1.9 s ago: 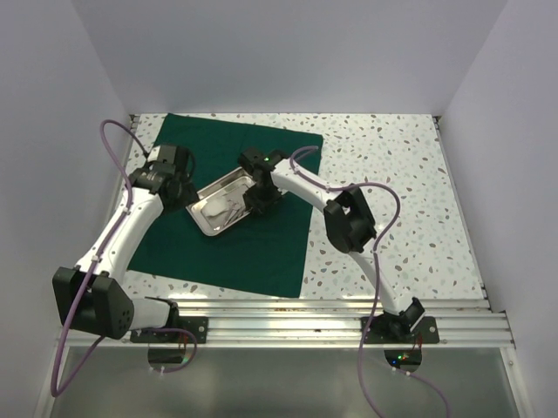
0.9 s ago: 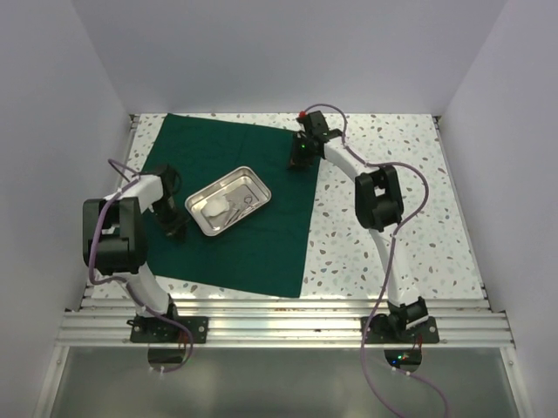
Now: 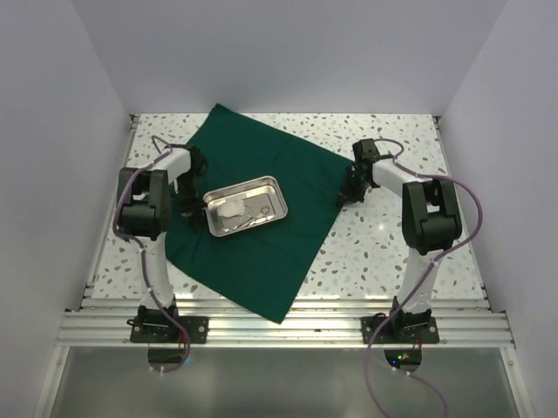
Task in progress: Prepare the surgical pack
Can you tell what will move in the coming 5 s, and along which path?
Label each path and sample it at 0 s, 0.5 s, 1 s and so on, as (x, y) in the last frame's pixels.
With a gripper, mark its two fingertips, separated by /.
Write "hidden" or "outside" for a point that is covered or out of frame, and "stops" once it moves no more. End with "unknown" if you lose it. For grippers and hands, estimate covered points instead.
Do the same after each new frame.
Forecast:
green surgical drape: (247, 210) (257, 209) stops
steel instrument tray: (245, 206) (255, 203) (259, 203) (262, 203) (262, 203) (262, 203) (262, 203) (261, 199) (259, 199) (257, 199) (254, 200)
robot's left gripper: (198, 231)/(198, 231) (210, 224)/(213, 223) (193, 221)/(197, 219) (189, 217)/(202, 211) (201, 197)/(220, 188) (215, 204)/(229, 197) (225, 214)/(231, 211) (227, 212)/(229, 211) (225, 211)/(227, 210) (221, 211)/(224, 210) (218, 212)/(223, 209)
robot's right gripper: (338, 204)/(338, 204) (331, 189)/(331, 189) (339, 197)/(339, 197) (354, 206)/(363, 209) (291, 181)/(312, 182) (291, 198)/(305, 199) (293, 196)/(298, 196) (294, 193)/(296, 193) (292, 194)/(294, 194) (289, 196)/(290, 196) (288, 198)/(289, 198)

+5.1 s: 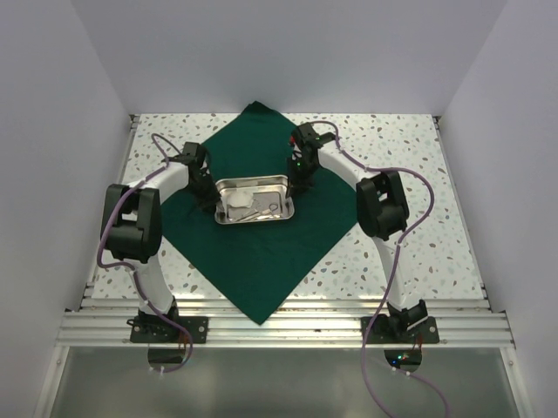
green surgical drape: (259, 207) (259, 207) (259, 207) (259, 207) (259, 207) (259, 207) (259, 206) (258, 195) (257, 180) stops
robot's left gripper: (218, 211)/(223, 209) (206, 214)/(224, 205) (192, 206)/(214, 194) (183, 213)/(205, 200) (175, 217)/(198, 203) (171, 217)/(194, 203) (171, 216)/(194, 201) (161, 207)/(185, 192) (163, 209)/(186, 195) (164, 212)/(187, 198) (164, 214)/(187, 199)
robot's right gripper: (287, 198)/(289, 198) (281, 198)/(299, 199) (297, 206)/(325, 200) (272, 310)/(281, 292) (259, 331)/(263, 316) (256, 325)/(258, 316) (258, 317)/(258, 317) (252, 229)/(252, 229) (249, 145)/(249, 145) (239, 143)/(239, 143) (248, 150)/(248, 150)

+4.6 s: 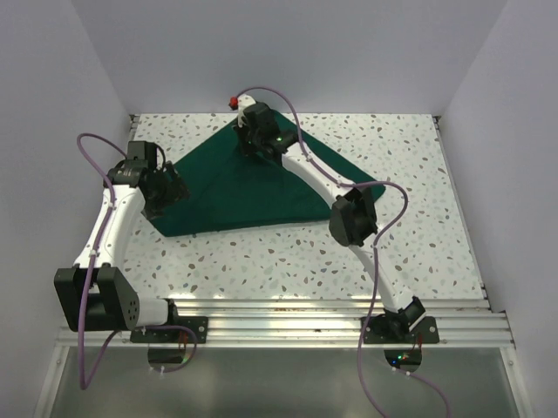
green surgical drape: (257, 179) (257, 179) (257, 178) (257, 178) (257, 178) (257, 178) (257, 178) (258, 178) (259, 177) (270, 174) (278, 175)
robot's left gripper: (164, 213)/(187, 198) (164, 214)/(187, 200) (160, 208)/(183, 192) (143, 205)/(162, 185) (137, 202)/(155, 183) (132, 206)/(149, 190) (128, 200)/(142, 188) (130, 199)/(139, 191) (138, 193)/(138, 193) (190, 135)/(190, 135) (254, 146)/(254, 146)
robot's right gripper: (242, 144)/(242, 144) (249, 151)/(249, 151) (254, 156)/(254, 156) (255, 157)/(255, 157) (253, 161)/(254, 161) (252, 162)/(254, 161) (251, 162)/(254, 162) (251, 162)/(254, 161) (251, 162)/(253, 162) (251, 164)/(253, 164) (251, 166)/(253, 167)

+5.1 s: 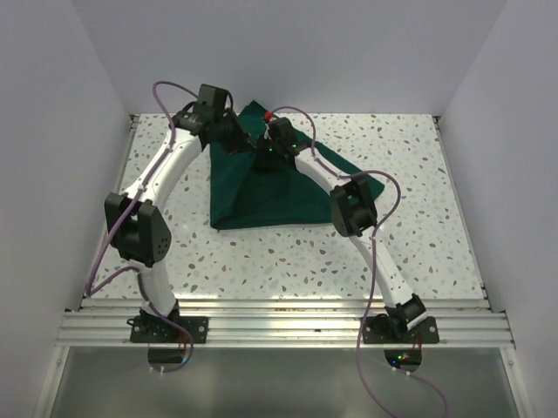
robot's left gripper: (256, 146)/(256, 146) (266, 149)/(266, 149) (280, 158)/(280, 158) (284, 167)/(284, 167) (290, 174)/(290, 174) (292, 184)/(295, 182) (270, 167)/(286, 160) (243, 182)/(250, 180) (251, 189)/(251, 189) (249, 213)/(249, 213) (249, 193)/(253, 192)
robot's right gripper: (251, 167)/(253, 167) (250, 167)/(253, 167) (253, 164)/(259, 167) (258, 158)/(266, 164) (264, 156)/(271, 162) (264, 155)/(271, 162) (267, 153)/(275, 161) (287, 148)/(299, 157) (298, 159)/(300, 160) (294, 188)/(294, 188) (305, 186)/(306, 187)

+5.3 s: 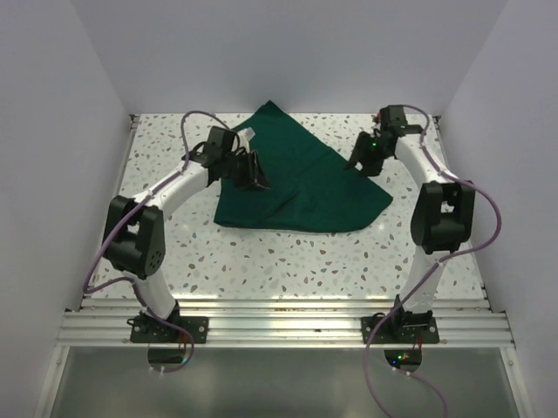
green surgical drape: (289, 178) (289, 178) (289, 178) (289, 178) (288, 177) (278, 175) (263, 172) stops
robot's left gripper: (264, 188)/(270, 187) (287, 184)/(292, 183) (290, 189)/(295, 188) (292, 184)/(297, 183) (288, 185)/(292, 184) (239, 175)/(241, 175) (218, 188)/(220, 188) (212, 196)/(214, 196) (216, 201)/(217, 201) stops
robot's right gripper: (345, 169)/(357, 175) (377, 188)/(396, 200) (372, 193)/(387, 204) (373, 193)/(380, 199) (378, 193)/(379, 194) (351, 165)/(351, 165) (262, 160)/(263, 160) (248, 167)/(249, 167) (238, 182)/(239, 182) (234, 181)/(235, 181) (230, 180)/(236, 182)

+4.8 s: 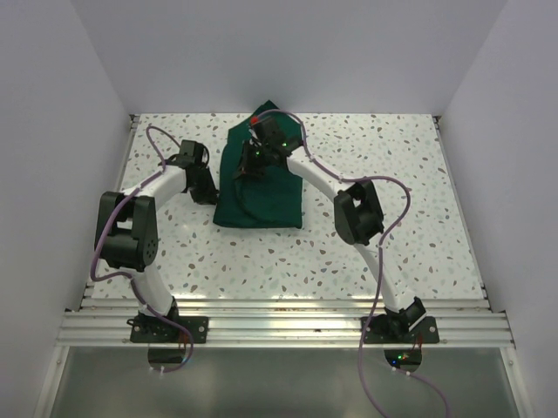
robot's left gripper: (217, 202)/(218, 202) (214, 203)/(217, 202) (204, 187)/(207, 186) (211, 182)/(212, 182) (216, 179)/(217, 178) (229, 179)/(229, 179) (229, 166)/(230, 166) (240, 150)/(240, 150) (240, 138)/(240, 138) (236, 153)/(236, 153) (234, 158)/(234, 158)
robot's right gripper: (234, 179)/(235, 179) (222, 176)/(233, 179) (235, 164)/(242, 166) (221, 184)/(221, 184) (227, 182)/(227, 182) (282, 186)/(282, 186) (286, 180)/(286, 180) (283, 158)/(283, 158) (289, 147)/(289, 147) (290, 159)/(290, 159) (291, 167)/(291, 167)

